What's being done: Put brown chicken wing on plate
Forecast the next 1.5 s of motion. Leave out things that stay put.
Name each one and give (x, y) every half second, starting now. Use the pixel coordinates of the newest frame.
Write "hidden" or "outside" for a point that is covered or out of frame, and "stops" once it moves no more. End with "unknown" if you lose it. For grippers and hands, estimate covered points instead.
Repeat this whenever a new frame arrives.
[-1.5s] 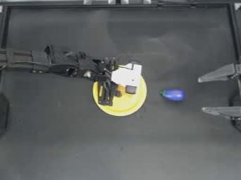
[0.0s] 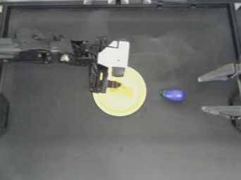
robot's left gripper: (121, 72) (110, 76) (89, 78) (70, 79)

